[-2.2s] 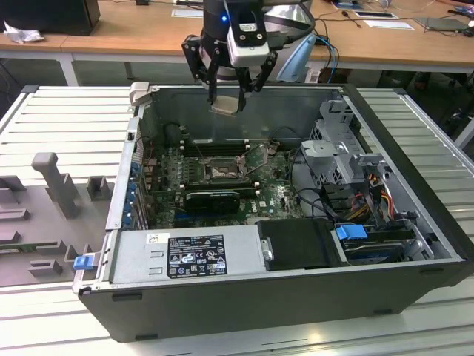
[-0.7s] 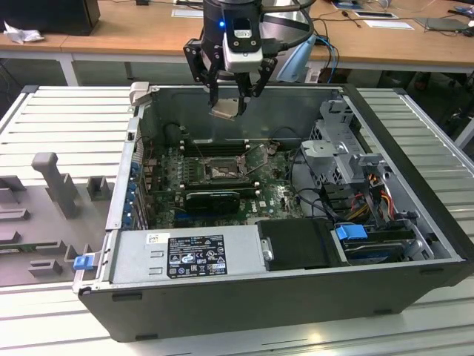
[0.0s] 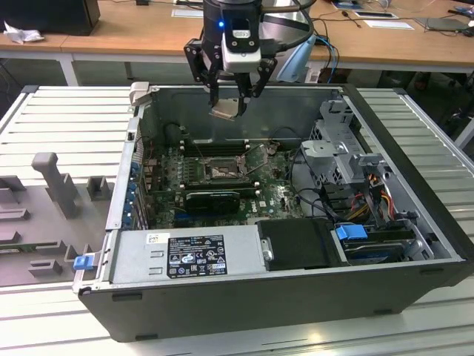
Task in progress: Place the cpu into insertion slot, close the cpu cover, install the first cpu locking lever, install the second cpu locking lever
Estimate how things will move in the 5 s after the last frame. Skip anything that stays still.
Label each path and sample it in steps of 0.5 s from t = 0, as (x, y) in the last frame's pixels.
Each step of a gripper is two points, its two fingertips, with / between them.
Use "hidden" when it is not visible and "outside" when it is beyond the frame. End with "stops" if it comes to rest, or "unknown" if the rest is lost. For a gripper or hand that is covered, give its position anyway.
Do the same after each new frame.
gripper: (240, 114)/(217, 107) (240, 114)/(217, 107) (240, 114)/(217, 107) (240, 115)/(218, 107) (240, 115)/(218, 107) (241, 116)/(219, 107) (241, 118)/(221, 107) (240, 120)/(223, 108) (240, 122)/(225, 109) stops

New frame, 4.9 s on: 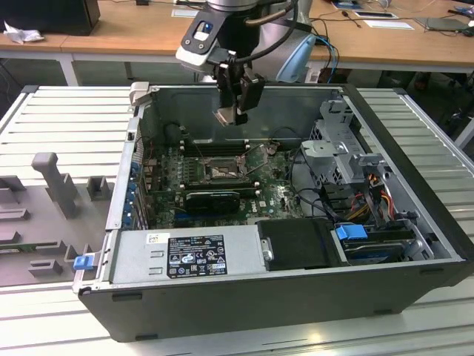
silver CPU chip: (230, 114) (230, 119) (230, 123) (230, 127) (230, 131) (230, 135) (230, 139) (230, 144) (230, 148) (230, 153) (230, 157)
gripper: (239, 124)/(228, 110) (238, 129)/(229, 114) (237, 135)/(231, 119) (236, 139)/(232, 123) (233, 143)/(232, 127) (233, 144)/(232, 129) (231, 149)/(232, 133) (232, 153)/(230, 138) (232, 157)/(230, 142) (231, 162)/(229, 147) (231, 167)/(229, 152)

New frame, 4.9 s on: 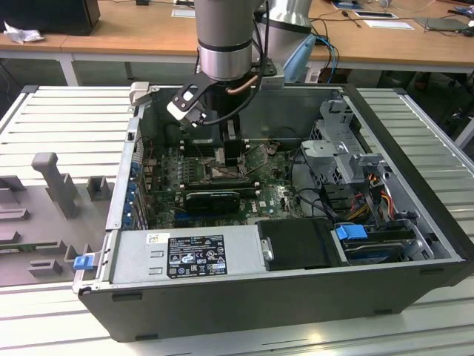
silver CPU chip: (230, 156) (229, 159) (228, 162) (227, 165) (226, 165) stops
gripper: (231, 167)/(229, 151) (230, 169)/(228, 154) (229, 172)/(227, 157) (227, 175)/(225, 160) (227, 175)/(225, 160) (227, 177)/(225, 162) stops

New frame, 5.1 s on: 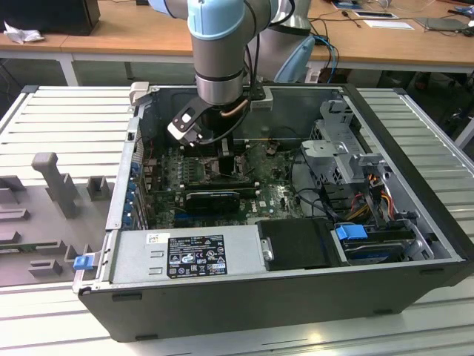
gripper: (226, 178)/(224, 161) (226, 174)/(224, 162) (226, 169)/(225, 163) (225, 165)/(225, 165) (226, 163)/(226, 163) (226, 162)/(226, 162) (226, 161)/(226, 161) (229, 160)/(229, 160) (231, 157)/(231, 157) (234, 157)/(234, 157) (235, 155)/(235, 155)

